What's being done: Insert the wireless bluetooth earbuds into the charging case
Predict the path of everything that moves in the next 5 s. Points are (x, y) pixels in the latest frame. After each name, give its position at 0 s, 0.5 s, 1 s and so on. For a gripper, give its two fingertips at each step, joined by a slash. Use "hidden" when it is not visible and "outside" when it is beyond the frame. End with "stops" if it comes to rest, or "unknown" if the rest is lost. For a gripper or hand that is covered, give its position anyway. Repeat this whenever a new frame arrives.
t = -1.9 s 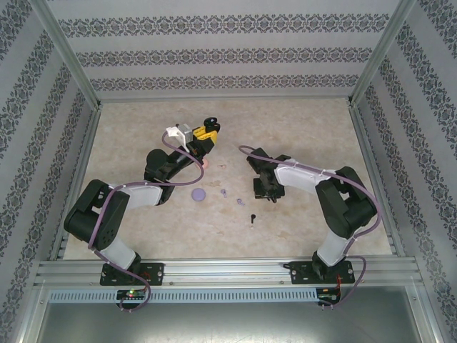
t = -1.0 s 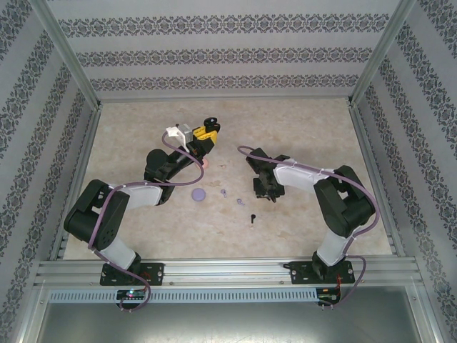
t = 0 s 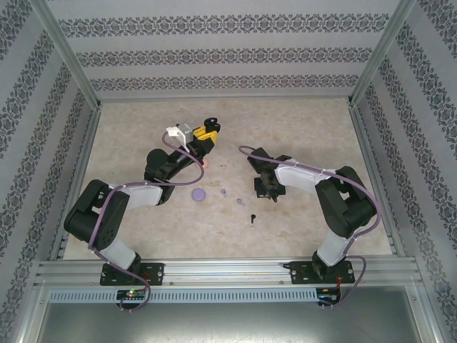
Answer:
black charging case: (212, 125) (216, 126) (225, 128) (236, 124) (241, 113) stops
robot's left gripper: (213, 129)/(215, 131) (216, 130)/(218, 133) (223, 132)/(225, 135) (235, 127)/(238, 131) (241, 117)/(244, 121) (241, 117)/(244, 120) (241, 117)/(244, 120) (241, 117)/(244, 120) (244, 115)/(247, 118) stops
robot's right gripper: (266, 193)/(269, 193) (265, 175)/(267, 176) (257, 130)/(259, 131) (257, 101)/(259, 102) (257, 104)/(258, 105) (250, 107)/(251, 108) (247, 110)/(248, 111) (247, 113)/(248, 114) (249, 114)/(252, 116) (244, 115)/(254, 119) (252, 108)/(264, 112)

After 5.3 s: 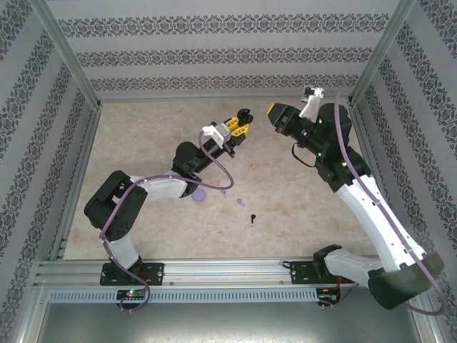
black charging case: (245, 116) (247, 124) (242, 127) (236, 129) (227, 132) (215, 137) (212, 138) stops
robot's left gripper: (244, 121)/(247, 124) (246, 129)/(249, 132) (245, 129)/(248, 132) (242, 134)/(244, 137) (226, 136)/(228, 139) (214, 141)/(216, 144) (210, 141)/(213, 144) stops
robot's right gripper: (269, 107)/(271, 108) (259, 129)/(259, 129) (247, 131)/(247, 131) (255, 126)/(256, 126) (261, 186)/(275, 189) (252, 213)/(265, 215) (249, 212)/(259, 214) (250, 214)/(258, 215) stops

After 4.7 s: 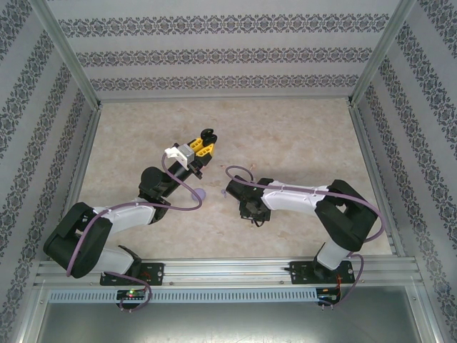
black charging case: (208, 136) (209, 136) (213, 131) (223, 125) (231, 124) (231, 124) (231, 124) (231, 125) stops
robot's left gripper: (209, 141)/(211, 143) (209, 141)/(212, 143) (212, 136)/(215, 138) (223, 129)/(226, 133) (231, 129)/(233, 132) stops
robot's right gripper: (251, 215)/(256, 216) (252, 208)/(255, 209) (260, 159)/(263, 161) (256, 108)/(259, 109) (243, 108)/(246, 109) (238, 117)/(241, 117) (236, 116)/(239, 117) (235, 117)/(239, 118) (232, 122)/(236, 122) (232, 122)/(242, 123) (250, 101)/(262, 104)

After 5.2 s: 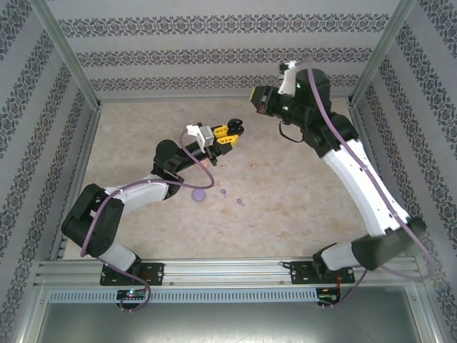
black charging case: (236, 126) (240, 134) (253, 130) (270, 138) (288, 157) (293, 167) (296, 167) (296, 167) hidden (296, 167) (296, 167)
robot's left gripper: (235, 131)/(237, 135) (239, 135)/(241, 139) (247, 128)/(249, 130) (276, 152)/(278, 151) (286, 160)/(290, 158) (282, 163)/(289, 160) (263, 141)/(272, 140) (180, 137)/(194, 133) (137, 142)/(159, 129) (122, 148)/(140, 131) (118, 155)/(135, 136)
robot's right gripper: (252, 94)/(252, 94) (239, 120)/(239, 120) (290, 134)/(292, 136) (309, 150)/(312, 153) (307, 148)/(313, 154) (307, 146)/(315, 153) (297, 146)/(308, 155) (232, 177)/(248, 178) (195, 185)/(210, 182) (191, 194)/(207, 189) (195, 196)/(208, 192)

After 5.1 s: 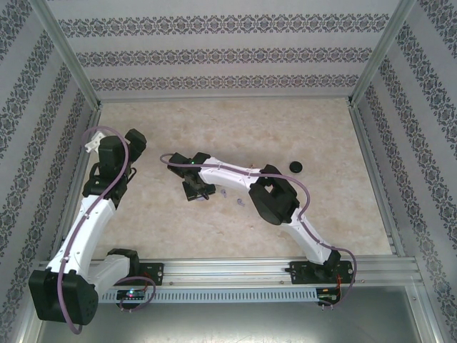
purple charging case: (199, 194) hidden hidden (231, 140) stops
robot's left gripper: (118, 155)/(135, 136) (133, 159)/(151, 144) (174, 153)/(186, 149) (209, 144)/(214, 145) (224, 142)/(227, 143) (227, 141)/(230, 142) (228, 138)/(232, 139) (231, 139)/(232, 139) (227, 139)/(228, 139) (227, 138)/(228, 138) (230, 144)/(230, 144)
robot's right gripper: (195, 196)/(207, 193) (198, 187)/(208, 185) (227, 130)/(236, 135) (229, 134)/(235, 141) (228, 131)/(233, 140) (228, 131)/(233, 140) (229, 132)/(234, 141) (230, 132)/(234, 141) (247, 122)/(257, 137) (246, 143)/(259, 147) (231, 144)/(242, 144)

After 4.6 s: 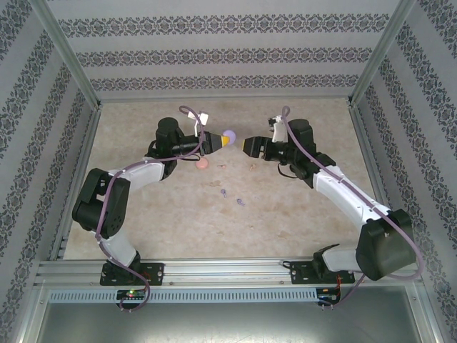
purple charging case: (229, 137) (230, 138) (230, 140) (231, 142) (231, 142) (231, 142) (231, 142) (236, 141) (236, 147) (233, 155) (233, 155)
robot's left gripper: (228, 139)/(228, 139) (229, 144)/(230, 144) (229, 143)/(230, 143) (230, 145)/(231, 146) (231, 145)/(232, 146) (231, 145)/(231, 146) (231, 144)/(231, 145) (226, 141)/(231, 145) (223, 134)/(229, 143) (225, 152)/(229, 158) (230, 159)/(232, 163)
robot's right gripper: (243, 144)/(255, 146) (233, 143)/(243, 143) (248, 148)/(257, 151) (241, 140)/(245, 140) (237, 142)/(240, 142) (234, 143)/(236, 143) (235, 143)/(235, 143) (239, 143)/(239, 143) (248, 145)/(248, 145) (239, 154)/(239, 154) (236, 154)/(236, 154)

